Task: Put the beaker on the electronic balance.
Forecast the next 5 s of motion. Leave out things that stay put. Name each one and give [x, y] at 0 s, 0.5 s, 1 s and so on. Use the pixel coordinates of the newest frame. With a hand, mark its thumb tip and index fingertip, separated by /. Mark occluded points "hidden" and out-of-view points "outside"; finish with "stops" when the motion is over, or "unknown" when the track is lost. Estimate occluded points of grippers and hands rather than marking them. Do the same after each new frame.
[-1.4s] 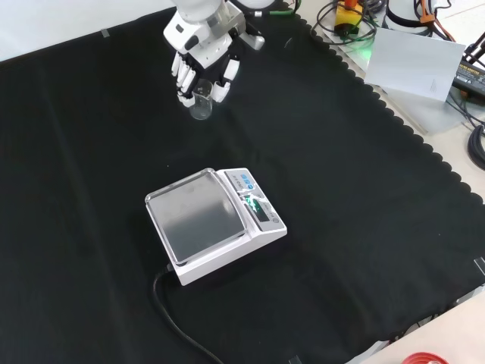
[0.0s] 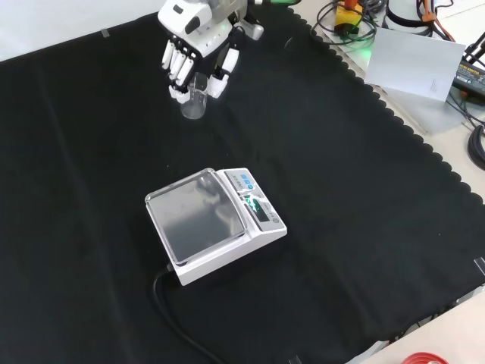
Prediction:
clear glass beaker: [195, 96] [196, 119] [198, 142] [200, 167] [201, 185] [200, 192] [198, 194] [197, 195] [193, 194] stops
white five-fingered robot hand: [212, 93]/[184, 100] [214, 116]/[187, 125] [216, 138]/[189, 151] [219, 162]/[193, 178] [220, 180]/[193, 197] [216, 187]/[190, 205] [214, 191]/[189, 208] [213, 195]/[187, 212] [215, 190]/[182, 210] [223, 182]/[176, 206] [221, 175]/[168, 197]

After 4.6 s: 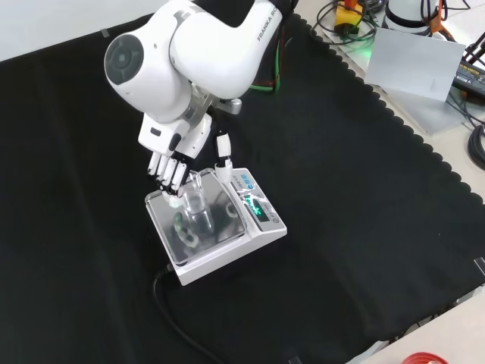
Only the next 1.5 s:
white five-fingered robot hand: [224, 180]/[175, 205] [221, 174]/[167, 195] [221, 165]/[166, 184] [231, 121]/[183, 135]

